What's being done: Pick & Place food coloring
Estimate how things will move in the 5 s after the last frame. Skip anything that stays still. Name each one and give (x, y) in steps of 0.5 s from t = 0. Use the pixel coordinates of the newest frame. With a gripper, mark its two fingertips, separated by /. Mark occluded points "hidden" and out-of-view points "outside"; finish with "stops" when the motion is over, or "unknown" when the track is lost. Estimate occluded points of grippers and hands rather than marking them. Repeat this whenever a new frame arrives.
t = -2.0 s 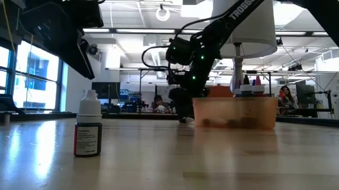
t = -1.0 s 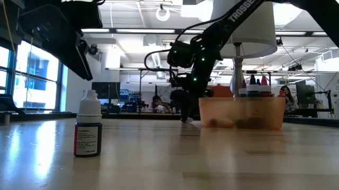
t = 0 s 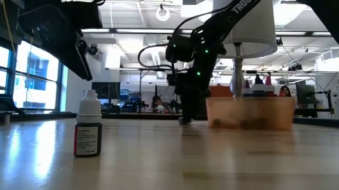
white-capped food coloring bottle: (186, 121) (184, 120) (184, 120) (178, 120) (175, 120) (175, 120) (175, 120) (175, 120) (175, 120) hidden hidden
robot's left gripper: (92, 79)/(88, 77) (91, 79)/(87, 77) (91, 79)/(88, 77) (92, 79)/(88, 77) (101, 73)/(99, 70) (144, 85)/(145, 83) (170, 103)/(172, 103) (177, 110)/(178, 112) (177, 121)/(179, 124) (179, 120)/(180, 120) (221, 61)/(224, 59)
robot's right gripper: (186, 122)/(186, 121) (182, 122)/(182, 120) (182, 112)/(185, 110) (183, 121)/(183, 121) (180, 108)/(180, 108) (214, 44)/(214, 44) (252, 51)/(252, 51) (259, 53)/(259, 53) (258, 50)/(258, 50) (257, 47)/(257, 47) (267, 70)/(267, 70)

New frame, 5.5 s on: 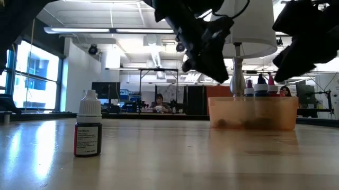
red-labeled food coloring bottle: (88, 125) (88, 125) (88, 125) (89, 124) (95, 115) (137, 86) (216, 59) (221, 85) (225, 120) hidden hidden
robot's left gripper: (223, 81)/(227, 78) (162, 2)/outside outside outside outside outside outside outside outside outside (20, 92)/(8, 90)
robot's right gripper: (276, 80)/(275, 80) (252, 50)/(251, 50) (198, 20)/(188, 34) (77, 108)/(84, 110) (85, 143)/(88, 142) (137, 72)/(137, 75) (218, 71)/(220, 70) (225, 94)/(226, 93) (224, 95)/(226, 93) (228, 88)/(227, 88) (253, 79)/(249, 81)

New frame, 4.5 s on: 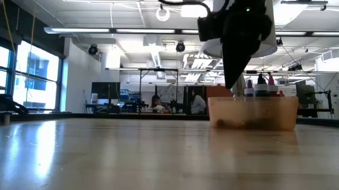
small food coloring bottle: hidden hidden hidden hidden hidden hidden hidden (89, 98) (156, 96) (224, 94) hidden
robot's left gripper: outside (20, 92)/(8, 90) outside outside outside outside outside (158, 79)/(160, 76) (239, 51)/(243, 49) (236, 92)/(243, 89) (207, 54)/(214, 49)
robot's right gripper: (228, 88)/(227, 88) (253, 79)/(249, 81) (262, 74)/(257, 76) (261, 74)/(256, 76) (259, 73)/(254, 75) (256, 71)/(251, 74) (255, 71)/(250, 74) (317, 45)/(306, 50) outside outside outside/(338, 100)

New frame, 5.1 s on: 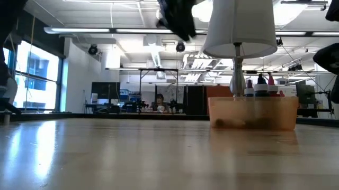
robot's left gripper: (192, 43)/(198, 40) (86, 19)/(80, 14) outside outside outside outside outside outside outside outside (47, 108)/(44, 106)
robot's right gripper: outside/(335, 99) (278, 77)/(274, 81) (265, 83)/(263, 87) (258, 85)/(256, 87) (258, 85)/(256, 87) (257, 84)/(255, 86) (258, 84)/(255, 86) (254, 79)/(252, 83) (254, 79)/(252, 83) (254, 79)/(252, 82) (305, 94)/(295, 101)

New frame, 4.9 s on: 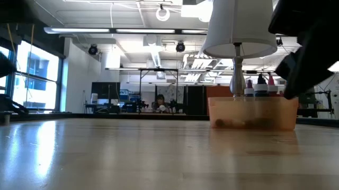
small dark food coloring bottle: hidden hidden (217, 71) (225, 85) (220, 118) stops
robot's left gripper: outside (199, 57)/(202, 54) (222, 79)/(225, 75) (229, 82)/(233, 79) (226, 85)/(234, 78) (157, 57)/(158, 49) (95, 63)/(92, 58) (104, 52)/(97, 44) (93, 49)/(85, 40) (89, 51)/(81, 44) (89, 54)/(81, 47)
robot's right gripper: (289, 88)/(281, 94) outside/(330, 118) outside/(338, 115) outside outside outside/(324, 66) (304, 13)/(293, 21) (300, 22)/(289, 27) stops

